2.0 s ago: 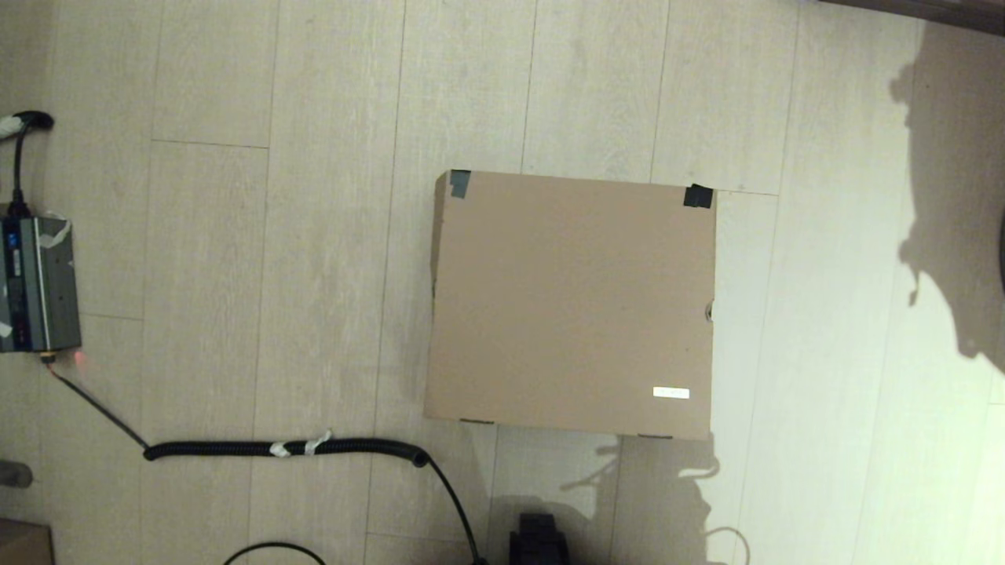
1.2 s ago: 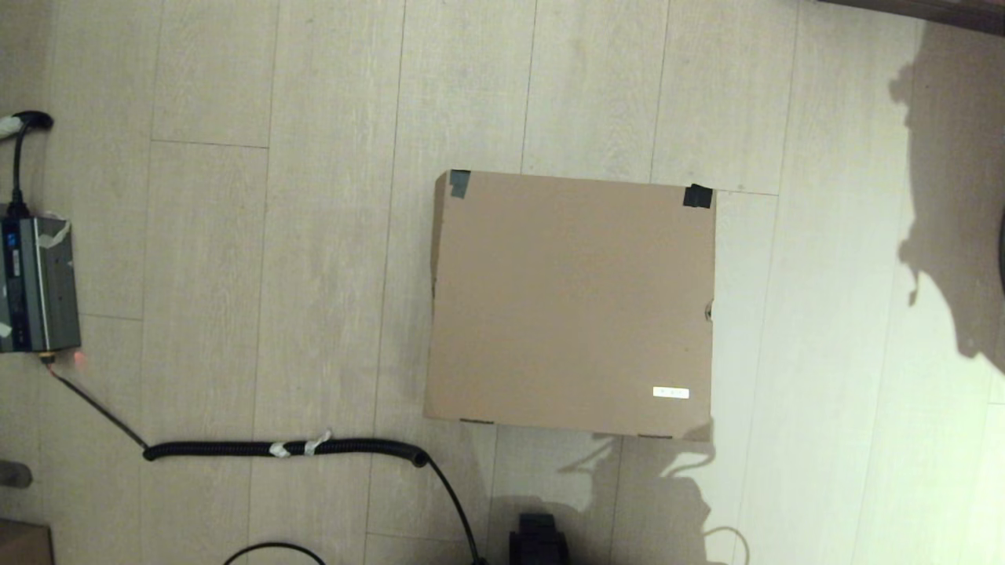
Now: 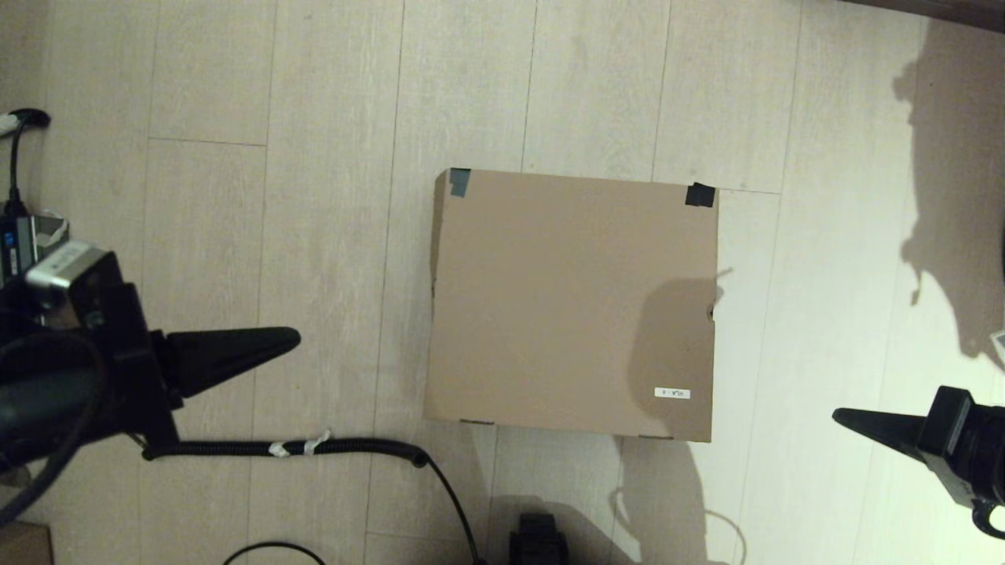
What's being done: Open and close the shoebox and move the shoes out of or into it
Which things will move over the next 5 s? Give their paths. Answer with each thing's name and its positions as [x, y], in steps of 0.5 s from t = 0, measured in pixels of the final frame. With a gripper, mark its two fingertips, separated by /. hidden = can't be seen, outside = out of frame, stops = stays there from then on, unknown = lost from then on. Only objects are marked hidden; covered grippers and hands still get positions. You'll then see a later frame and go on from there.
brown cardboard shoebox: [572, 303] [572, 303] [572, 303] [572, 303] [572, 303] [571, 304] [570, 307] [576, 301] [587, 284] [599, 266] [589, 246]
robot's left gripper: [281, 341]/[282, 339] [347, 404]/[347, 402] [382, 394]/[382, 393] [395, 387]/[396, 386] [405, 374]/[406, 373] [420, 375]/[421, 374] [418, 371]/[418, 371] [413, 358]/[414, 357] [396, 336]/[396, 335] [389, 322]/[390, 321] [397, 255]/[397, 254]
robot's right gripper: [835, 411]/[836, 412] [780, 414]/[781, 416] [743, 392]/[744, 393] [712, 388]/[713, 389] [696, 382]/[697, 383] [682, 375]/[683, 376] [687, 371]/[688, 372] [705, 355]/[706, 356] [722, 279]/[722, 280] [736, 183]/[736, 185] [758, 128]/[757, 132]

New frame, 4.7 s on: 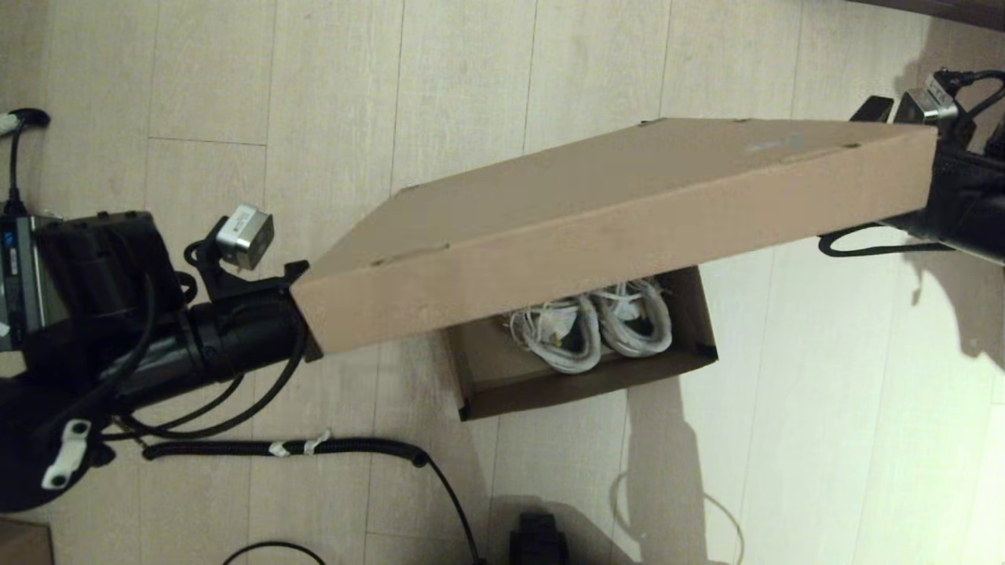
brown cardboard shoebox: [601, 256] [579, 237] [556, 218] [535, 201] [542, 199] [569, 193] [587, 190] stops
robot's left gripper: [390, 302]/[391, 301] [395, 222]/[395, 221] [374, 175]/[374, 173] [374, 239]/[375, 238] [418, 255]/[419, 254] [445, 238]/[446, 237] [450, 227]/[451, 226] [371, 227]/[372, 225] [298, 283]/[300, 282] [279, 301]/[281, 300] [262, 297]/[265, 297]
robot's right gripper: [747, 148]/[746, 151] [771, 124]/[771, 128] [782, 194]/[782, 196] [765, 280]/[766, 281] [737, 312]/[738, 312] [718, 346]/[719, 347] [720, 355]/[722, 356] [718, 305]/[720, 306] [641, 299]/[676, 299] [580, 322]/[636, 311] [570, 335]/[635, 318]

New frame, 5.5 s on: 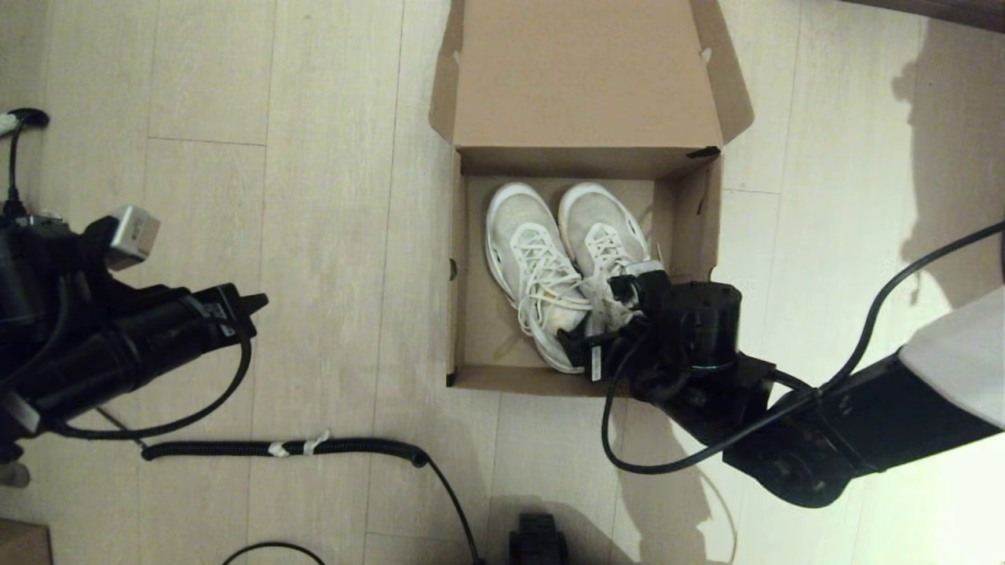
brown cardboard shoebox: [587, 190] [585, 188] [584, 186] [584, 178] [584, 169] [584, 169] [588, 168] [598, 164] stops
white sneaker: [545, 278] [542, 276] [544, 269] [556, 245] [609, 205] [713, 152] [796, 128] [827, 124] [857, 86] [902, 57] [865, 127]
white sneaker: [617, 278] [614, 276] [618, 269] [639, 248] [702, 214] [821, 171] [907, 160] [927, 166] [951, 134] [993, 113] [951, 169]
robot's left gripper: [250, 306]/[253, 306] [250, 315]/[252, 314] [243, 314]/[245, 313] [229, 312]/[231, 312] [223, 338]/[226, 338] [218, 345]/[220, 344] [224, 347]/[226, 346] [238, 357]/[240, 356] [241, 359]/[243, 358] [237, 366]/[239, 365] [230, 340]/[232, 339]
robot's right gripper: [558, 332]/[623, 319] [575, 322]/[591, 319] [585, 308]/[598, 306] [606, 276]/[621, 274] [641, 251]/[657, 249] [751, 182]/[768, 183] [895, 162]/[914, 165] [885, 194]/[902, 197] [955, 94]/[973, 99] outside [933, 180]/[951, 184]

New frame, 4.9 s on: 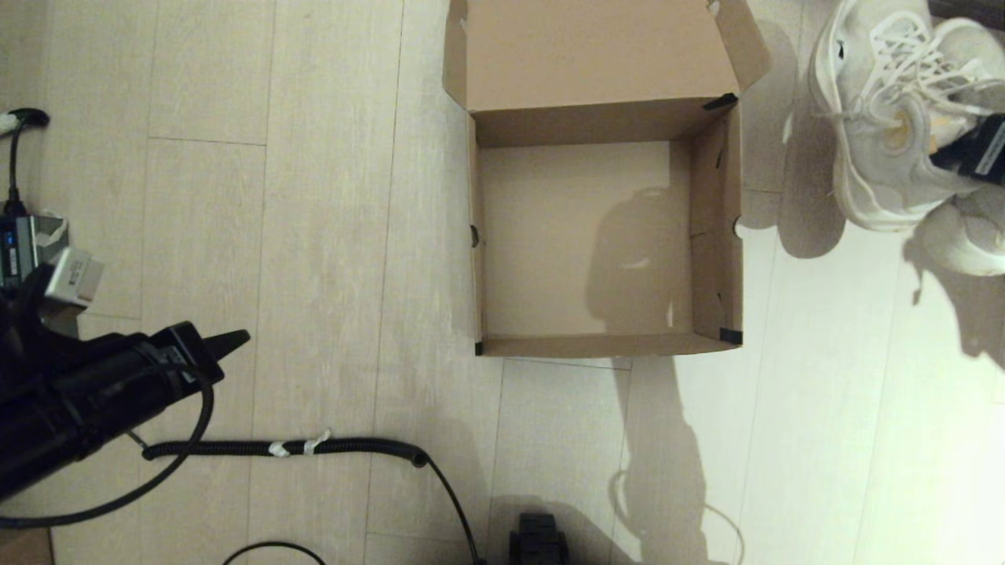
brown cardboard shoebox: [605, 162] [605, 162] [605, 162] [605, 162] [605, 162] [597, 166] [604, 173] [636, 186] [635, 193] [635, 199] [634, 204]
white sneaker: [886, 104] [811, 186] [802, 201] stops
white sneaker: [974, 148] [893, 223] [867, 243] stops
robot's left gripper: [230, 343]/[233, 342] [237, 316]/[239, 315] [289, 297]/[291, 297] [375, 281]/[377, 281] [422, 266]/[424, 265] [437, 263]/[438, 262] [449, 269]/[451, 268] [446, 301]/[448, 301] [403, 270]/[405, 269] [380, 237]/[382, 237] [372, 231]/[374, 231]
robot's right gripper: [961, 148]/[979, 153] [881, 211]/[917, 220] [848, 204]/[911, 220] [806, 202]/[808, 202] [748, 229]/[751, 230] [720, 271]/[722, 271] [712, 296]/[714, 296] [711, 326]/[714, 326] [684, 365]/[686, 365] [640, 407]/[643, 407] [646, 391]/[648, 391]

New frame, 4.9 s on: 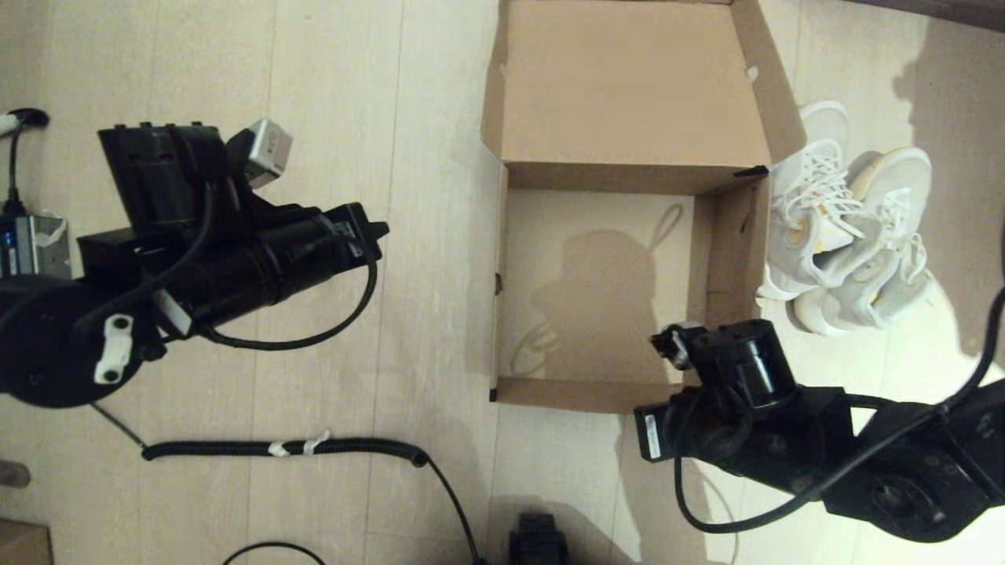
white sneaker: [802, 201] [802, 201] [802, 201] [802, 201] [805, 204] [814, 207] [843, 190] [923, 132] [935, 158] [870, 276] [791, 305]
white sneaker: [867, 243] [867, 243] [867, 243] [867, 243] [864, 244] [871, 241] [895, 234] hidden hidden [945, 337] [866, 329]
robot's left gripper: [375, 232]/[377, 232] [367, 233]/[369, 232] [342, 255]/[345, 254] [342, 262]/[345, 261] [345, 265]/[347, 264] [345, 264]/[347, 263] [325, 281]/[327, 280] [315, 290]/[317, 290] [314, 291]/[316, 290] [318, 299]/[320, 298] [342, 302]/[344, 301]
robot's right gripper: [635, 412]/[638, 412] [752, 309]/[755, 309] [861, 242]/[916, 250] [834, 247]/[903, 260] [822, 257]/[872, 272] [834, 256]/[865, 265] [903, 215]/[929, 223] outside outside [982, 263]/[991, 274] [853, 309]/[864, 312]

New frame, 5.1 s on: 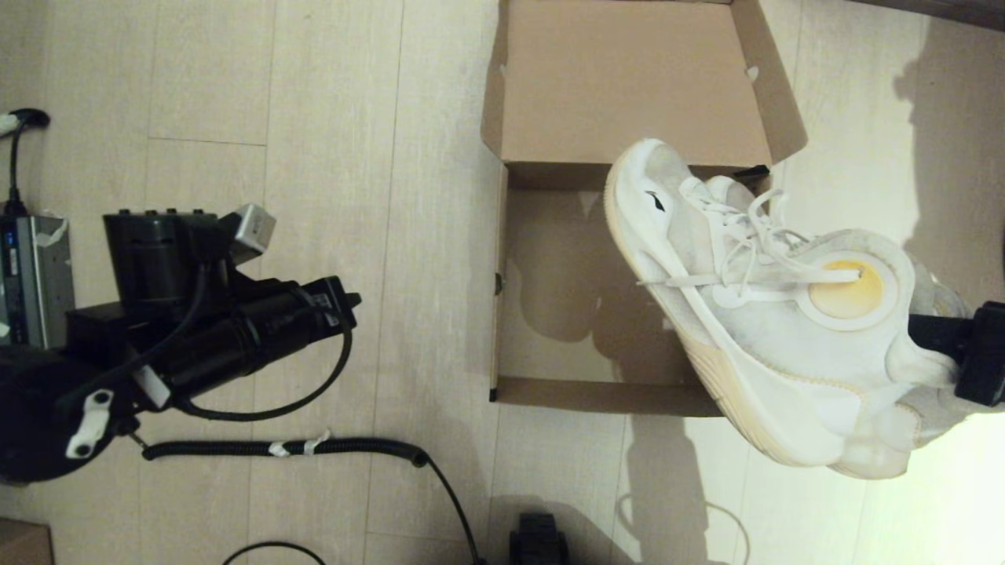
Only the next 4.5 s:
white sneaker: [769, 306] [675, 296] [624, 296] [586, 300] [589, 303] [580, 295] stops
white sneaker: [840, 326] [759, 307] [708, 304] [668, 306] [668, 307] [659, 295] stops
robot's left gripper: [345, 302]/[347, 301] [347, 306]/[349, 305] [335, 305]/[338, 304] [330, 313]/[332, 312] [329, 315]/[331, 315] [329, 317]/[331, 316] [341, 257]/[343, 256] [360, 214]/[361, 213] [367, 131]/[369, 130] [382, 124]/[383, 122]
robot's right gripper: [829, 310]/[842, 311] [737, 311]/[754, 308] [667, 311]/[685, 307] [642, 315]/[660, 312] [645, 322]/[663, 319] [627, 326]/[680, 317] [713, 234]/[761, 243] [862, 173]/[864, 174] [872, 167]/[873, 170] [820, 178]/[819, 181]

